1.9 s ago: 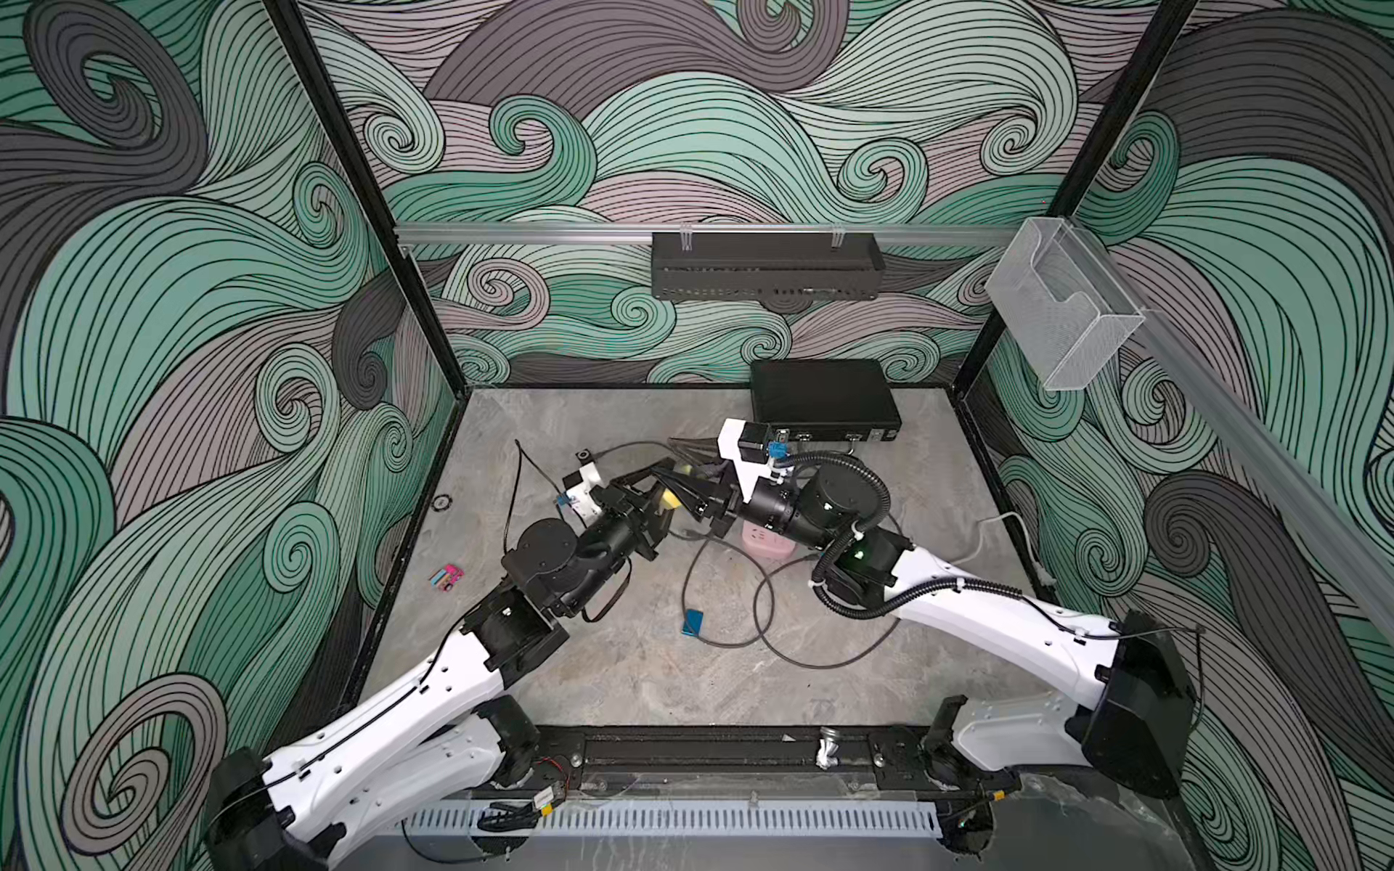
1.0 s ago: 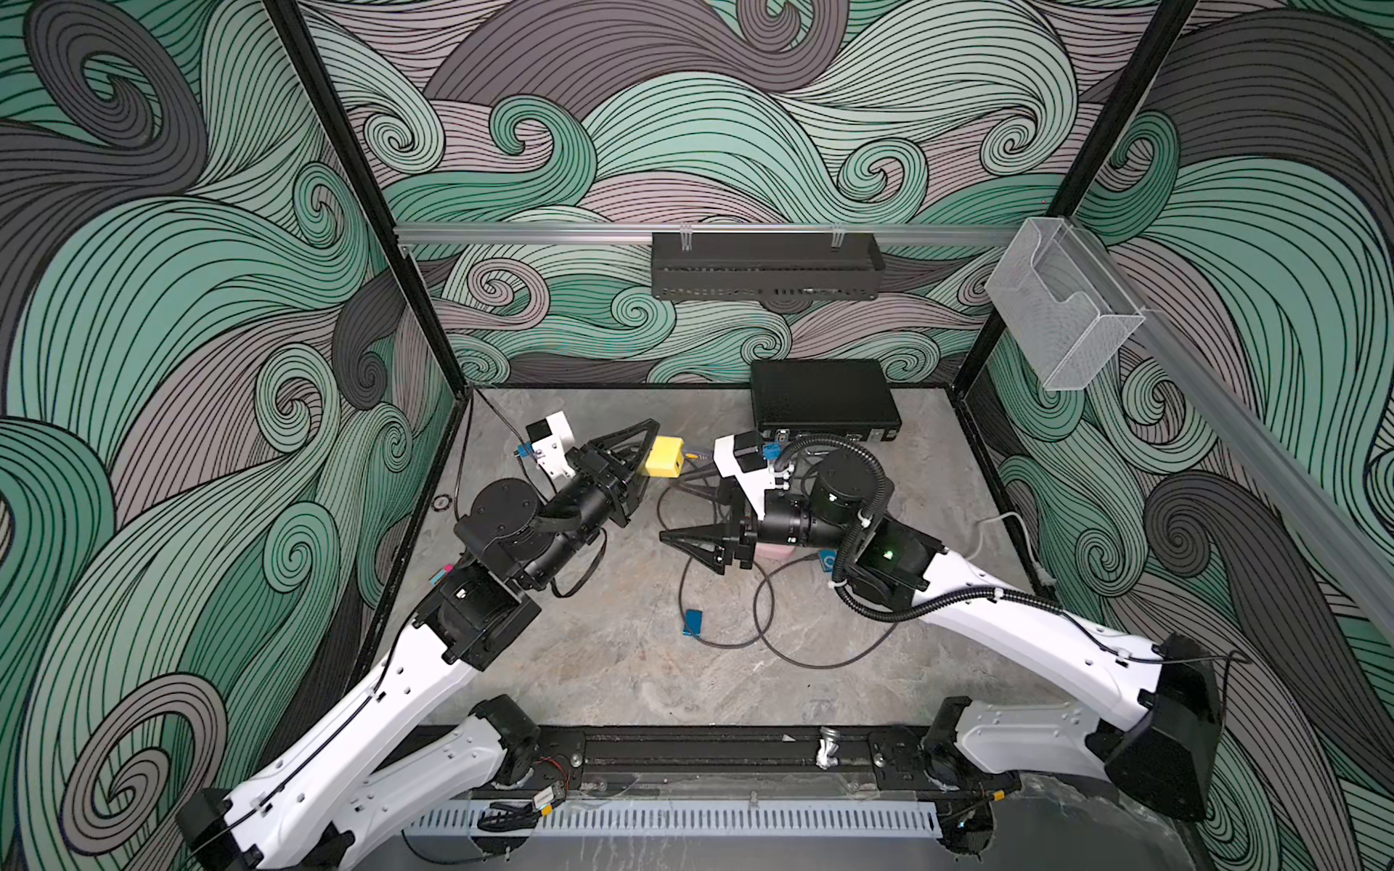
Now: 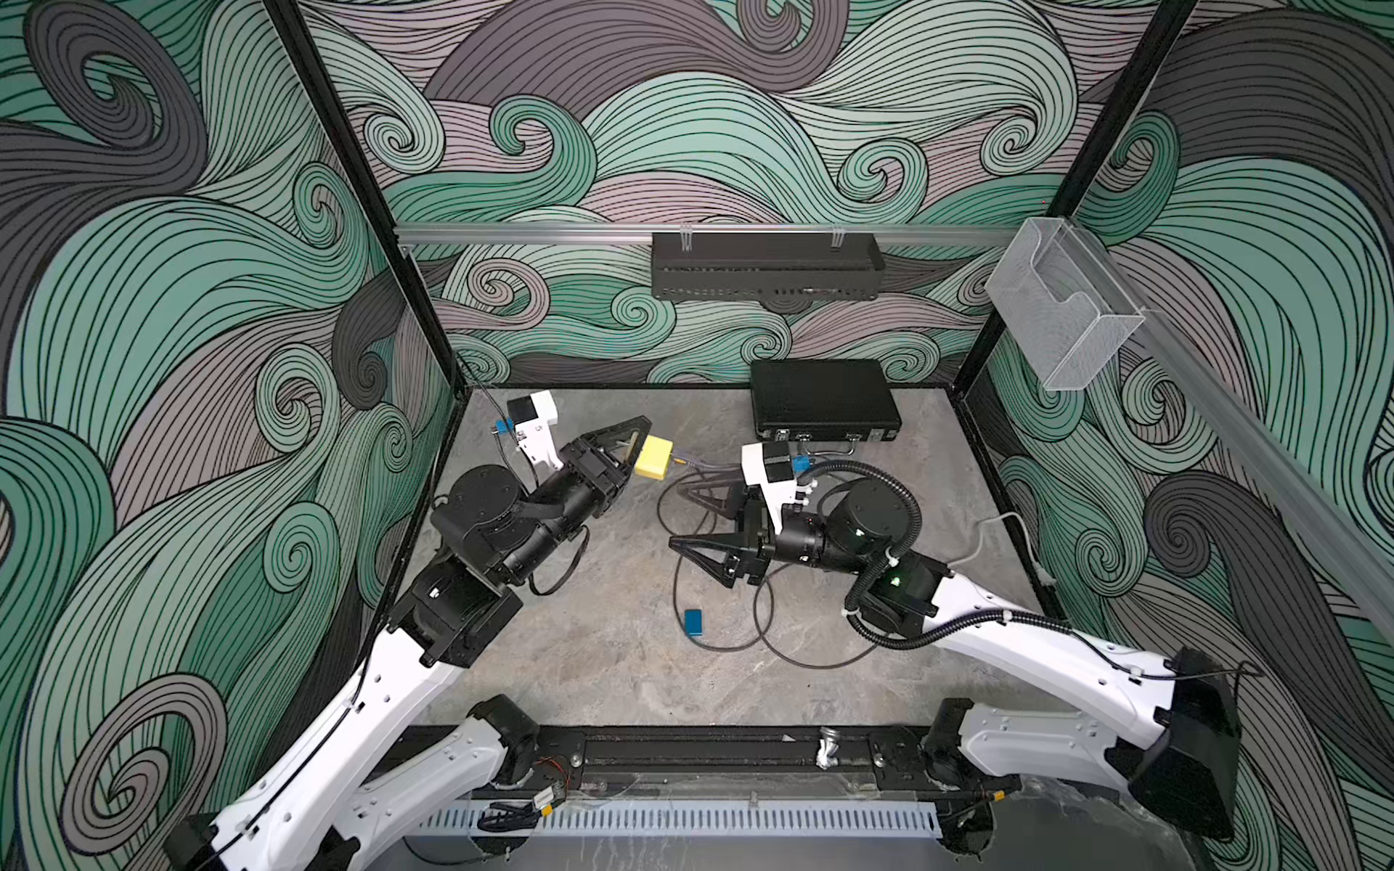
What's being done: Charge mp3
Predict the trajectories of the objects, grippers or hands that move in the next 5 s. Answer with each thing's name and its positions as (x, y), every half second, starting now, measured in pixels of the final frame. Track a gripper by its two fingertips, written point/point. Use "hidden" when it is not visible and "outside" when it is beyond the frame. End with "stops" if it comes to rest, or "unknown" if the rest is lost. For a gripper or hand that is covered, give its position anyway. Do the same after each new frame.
yellow charger plug: (654, 457) (661, 460) (669, 462) (692, 467) (736, 512) (768, 566) (771, 572) (767, 564) (760, 564) (760, 575) hidden
robot's left gripper: (645, 431)/(649, 423) (656, 431)/(661, 425) (660, 425)/(666, 422) (642, 438)/(665, 425) (587, 447)/(623, 432) (602, 446)/(640, 430) (666, 505)/(703, 507) (699, 532)/(732, 552) (715, 500)/(729, 507) (655, 456)/(662, 455) (592, 470)/(597, 467)
robot's right gripper: (671, 537)/(677, 491) (653, 472)/(660, 455) (668, 442)/(667, 439) (691, 455)/(694, 451) (723, 485)/(732, 477) (758, 566)/(767, 558) (766, 570)/(776, 563) (757, 558)/(767, 551) (749, 559)/(758, 552) (748, 568)/(758, 560) (758, 545)/(770, 540)

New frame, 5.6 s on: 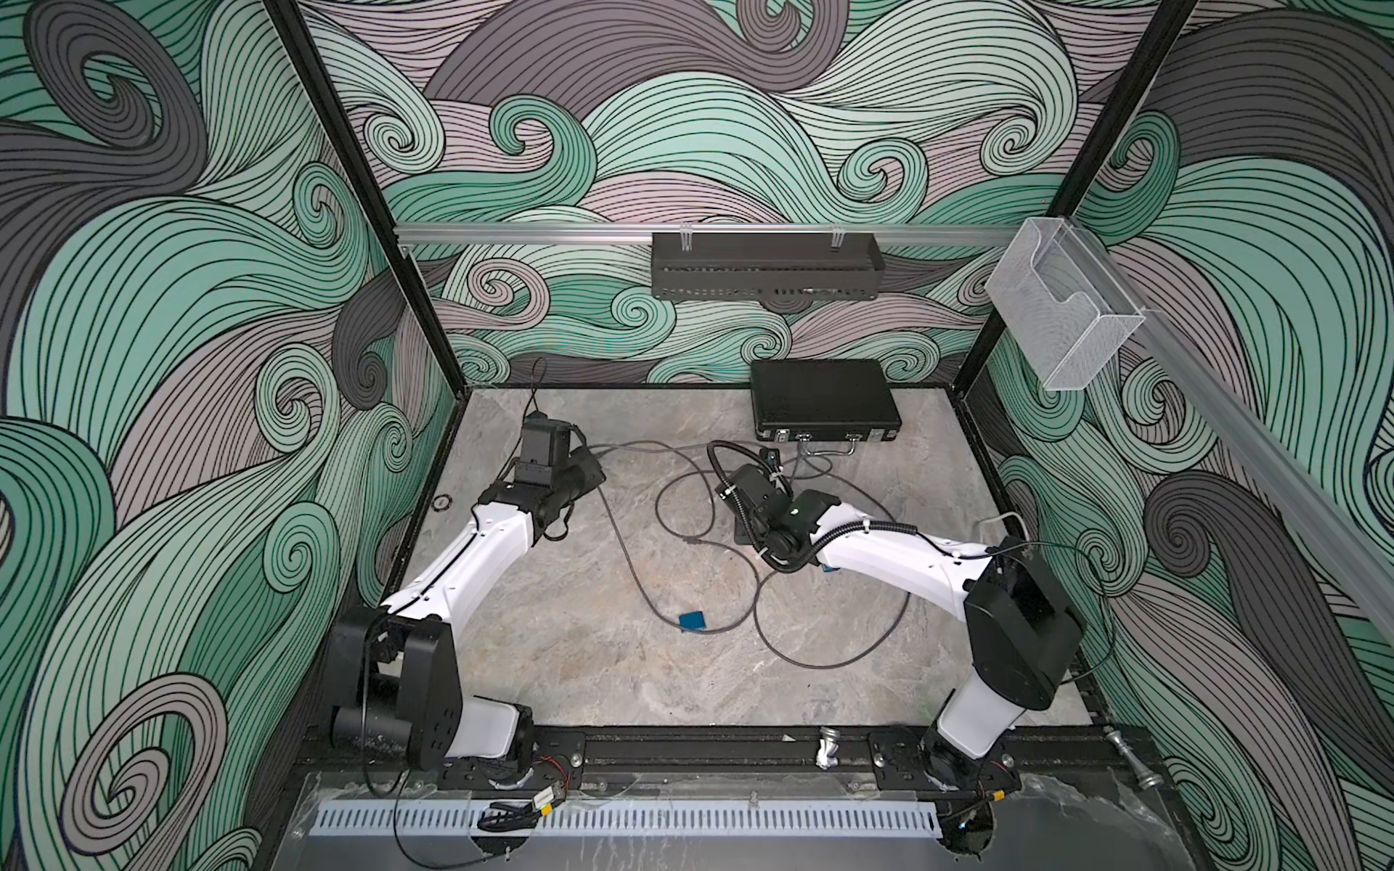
grey charging cable: (682, 536) (682, 536) (682, 536) (682, 536) (682, 536) (681, 537) (681, 547) (686, 560) stops
robot's left gripper: (586, 469)/(591, 466) (594, 473)/(598, 470) (598, 469)/(602, 466) (598, 471)/(603, 467) (597, 474)/(602, 471) (600, 479)/(606, 474) (588, 510)/(610, 492) (600, 515)/(626, 499) (624, 501)/(649, 489) stops
robot's right gripper: (755, 516)/(768, 516) (759, 513)/(772, 515) (761, 515)/(773, 518) (762, 518)/(774, 521) (760, 520)/(772, 523) (757, 521)/(774, 523) (736, 521)/(766, 526) (695, 544)/(714, 539) (693, 546)/(710, 536) (695, 544)/(707, 535) (702, 550)/(702, 549)

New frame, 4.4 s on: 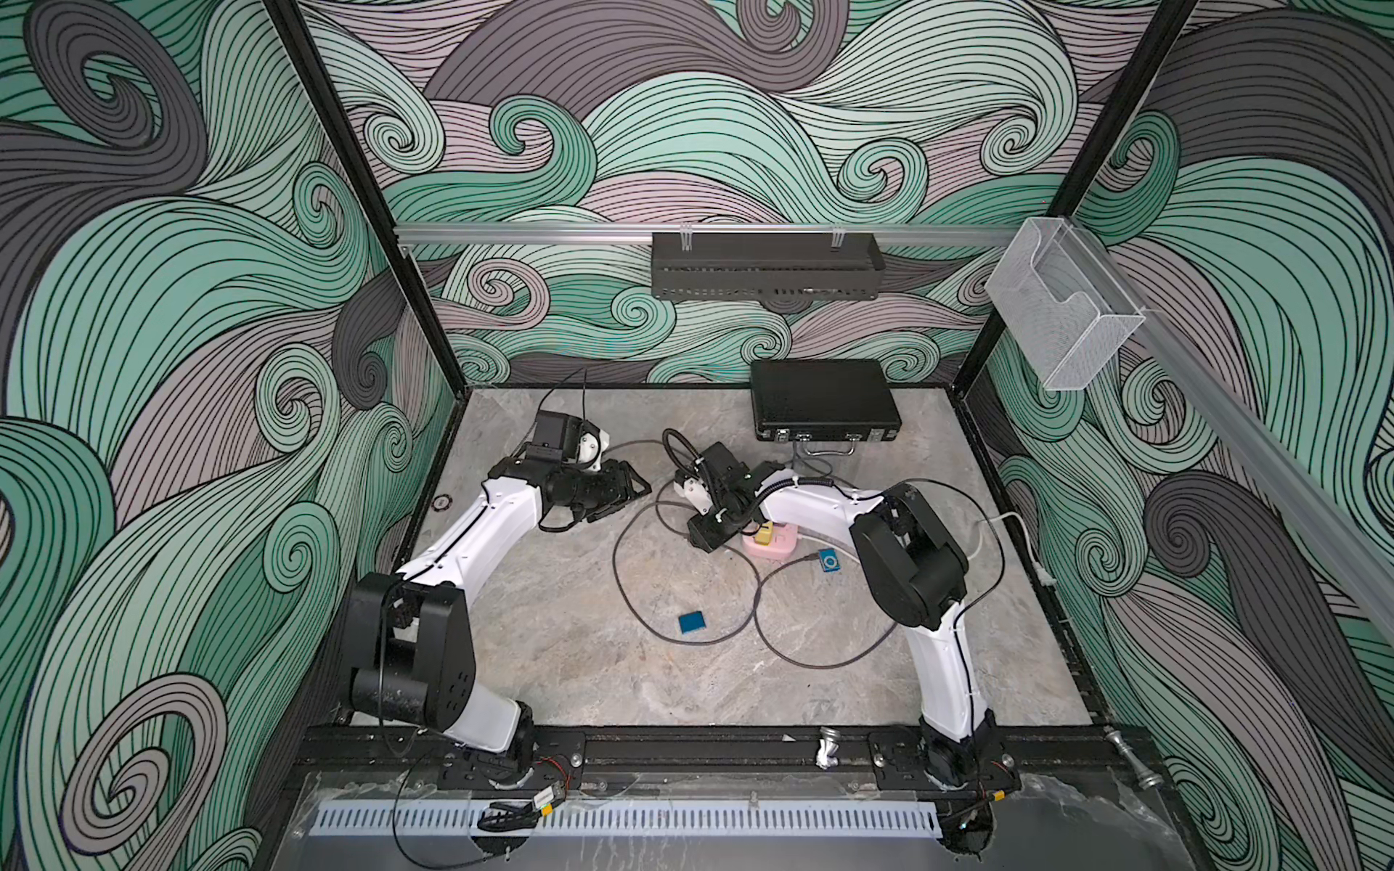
robot's left gripper: (626, 503)/(651, 490) (622, 496)/(648, 484) (620, 519)/(644, 504) (644, 534)/(660, 525) (651, 540)/(662, 537) (662, 551)/(673, 549) (667, 552)/(674, 550) (671, 551)/(672, 551) (655, 508)/(656, 508) (646, 478)/(647, 478) (649, 483)/(650, 483)
robot's right gripper: (693, 542)/(708, 532) (701, 551)/(703, 548) (712, 559)/(712, 558) (690, 544)/(690, 543) (690, 554)/(691, 553) (687, 560)/(687, 558) (686, 562)/(686, 560) (685, 562)/(686, 561) (697, 524)/(718, 507) (658, 512)/(665, 507) (660, 474)/(659, 474)

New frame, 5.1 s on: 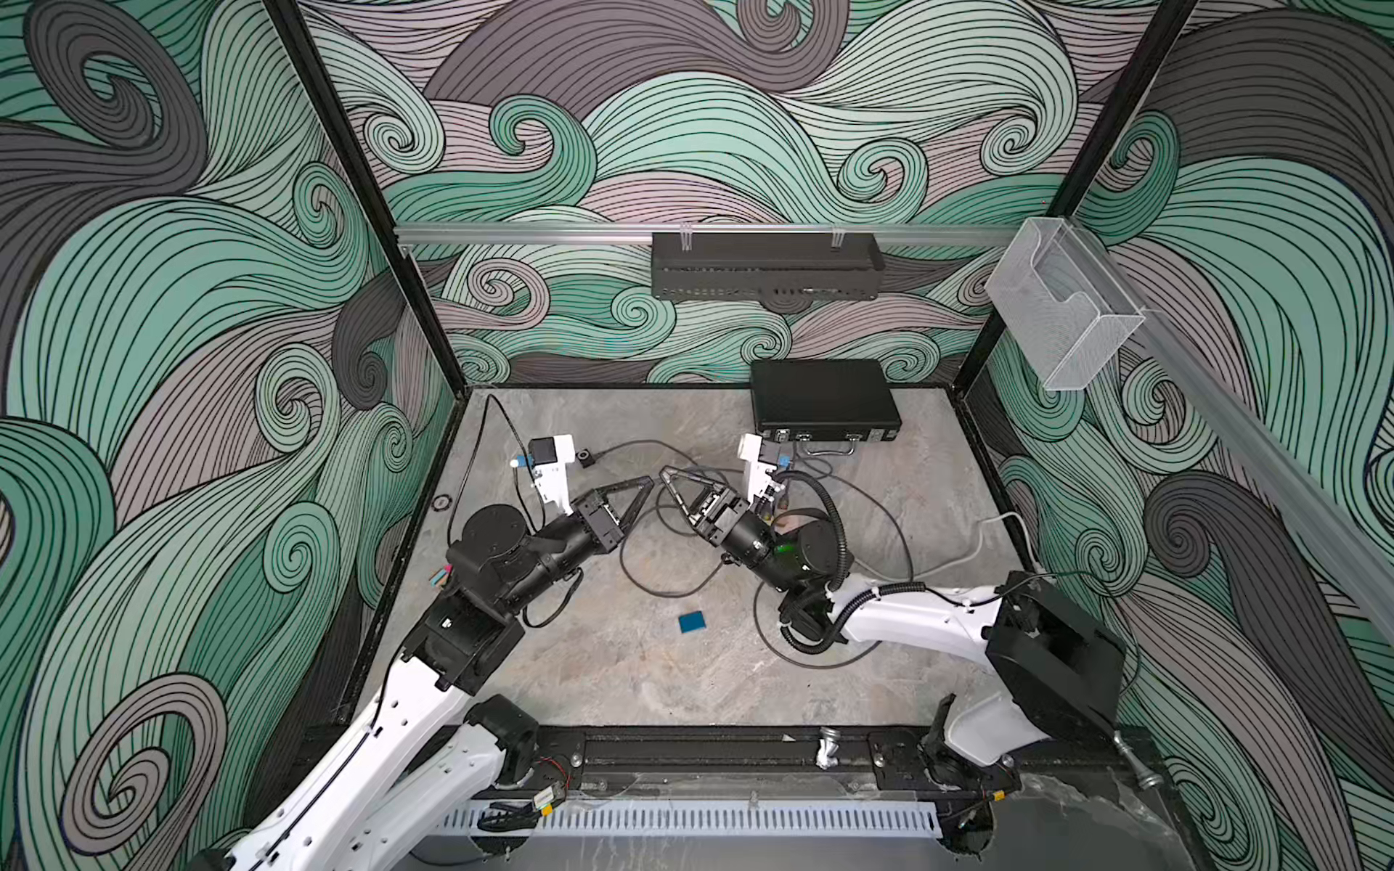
grey charging cable: (684, 533) (686, 533) (688, 538) (690, 538) (706, 549) (714, 562) (728, 566) (742, 570) (756, 573) stops
robot's left gripper: (650, 482)/(651, 482) (655, 483)/(656, 483) (658, 481)/(659, 481) (662, 480)/(680, 474) (627, 536)/(655, 535) (647, 624)/(674, 637) (683, 612)/(706, 635) (690, 614)/(712, 639) (682, 630)/(706, 652) (675, 625)/(699, 645) (678, 625)/(697, 638)
robot's right gripper: (664, 469)/(662, 469) (662, 467)/(660, 469) (667, 468)/(665, 470) (677, 470)/(677, 470) (712, 485)/(713, 485) (750, 477)/(752, 478) (773, 479)/(774, 479) (796, 488)/(797, 489) (808, 493)/(809, 493) (813, 500)/(814, 500) (812, 503)/(813, 504)

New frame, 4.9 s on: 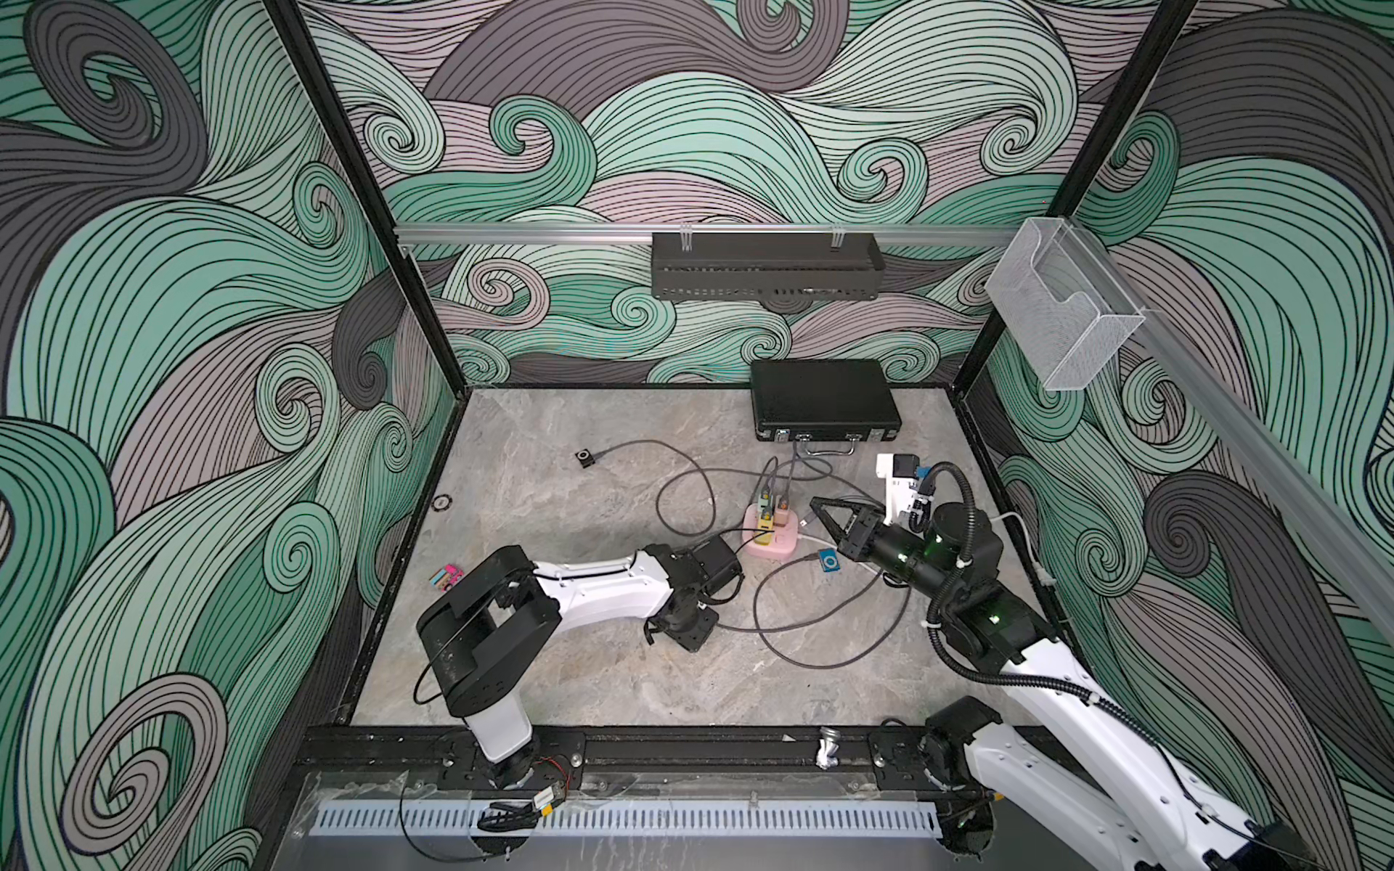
blue mp3 player: hidden hidden hidden (695, 532) (695, 482) (700, 466) stops
grey charging cable: (767, 573) (766, 573) (760, 571) (750, 560) (745, 551) stops
robot's left gripper: (677, 625)/(696, 639) (689, 628)/(699, 635) (698, 607)/(709, 612) (693, 541)/(704, 547) (696, 492)/(707, 493) (703, 477)/(713, 478) stops
robot's right gripper: (813, 501)/(814, 502) (814, 509)/(815, 509) (791, 513)/(792, 513) (755, 475)/(756, 474) (730, 472)/(731, 470) (737, 449)/(738, 448) stops

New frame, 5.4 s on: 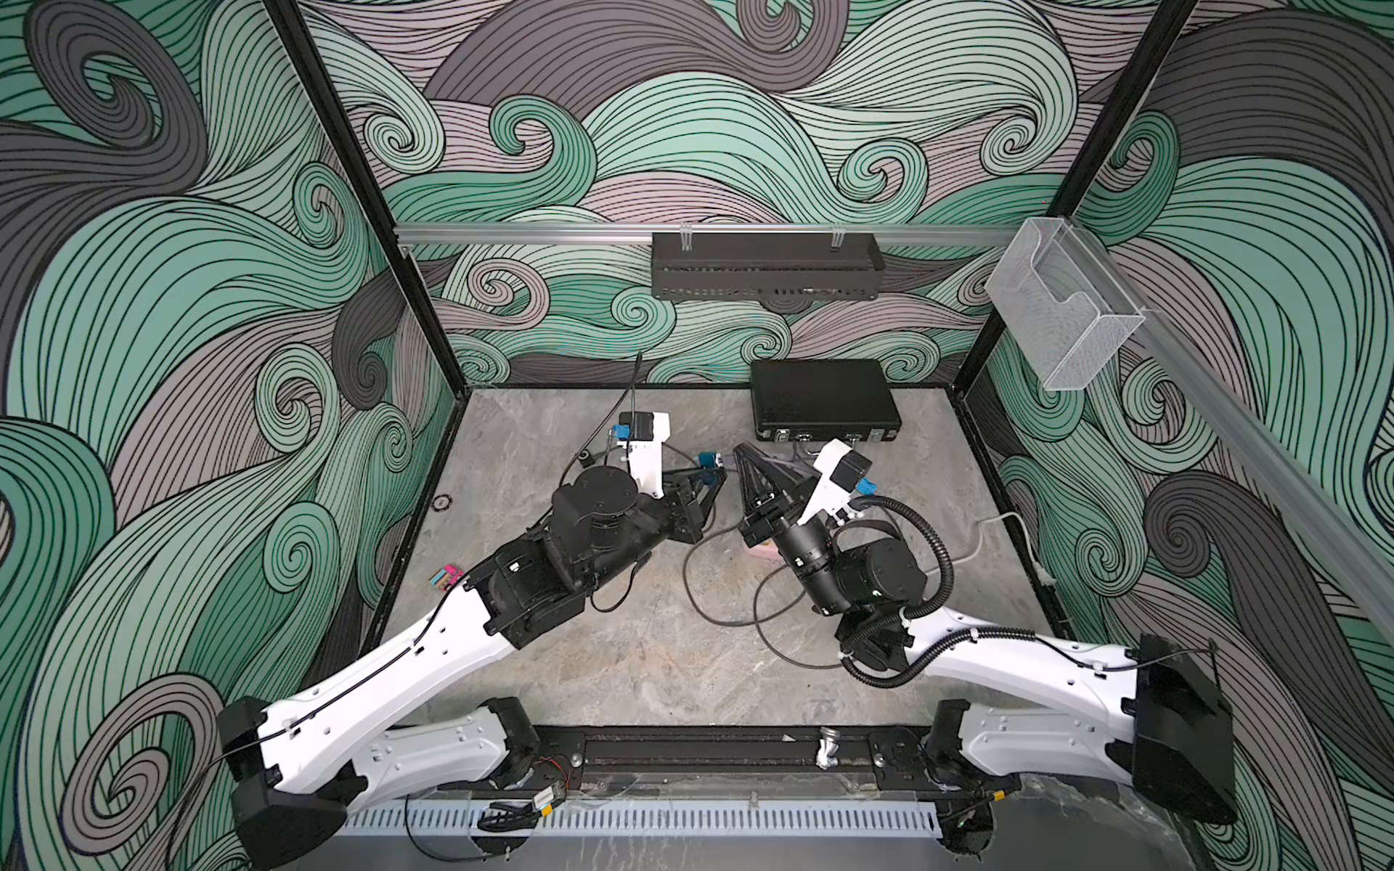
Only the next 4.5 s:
blue mp3 player: (708, 459) (711, 461) (711, 462) (682, 456) (629, 445) hidden hidden hidden hidden (551, 529)
grey charging cable: (745, 547) (745, 547) (745, 547) (736, 545) (718, 542) (688, 530) stops
robot's left gripper: (712, 473)/(723, 474) (714, 474)/(726, 475) (715, 474)/(727, 476) (705, 466)/(717, 467) (637, 454)/(650, 452) (505, 524)/(518, 515) (508, 559)/(518, 549) (536, 552)/(547, 542) (545, 538)/(566, 520) (526, 498)/(556, 481)
robot's right gripper: (737, 448)/(739, 447) (737, 452)/(738, 451) (733, 458)/(735, 457) (704, 472)/(731, 459) (679, 519)/(705, 488) (733, 458)/(760, 446) (792, 417)/(818, 431) (845, 421)/(873, 439) (866, 452)/(899, 471) (879, 483)/(919, 498)

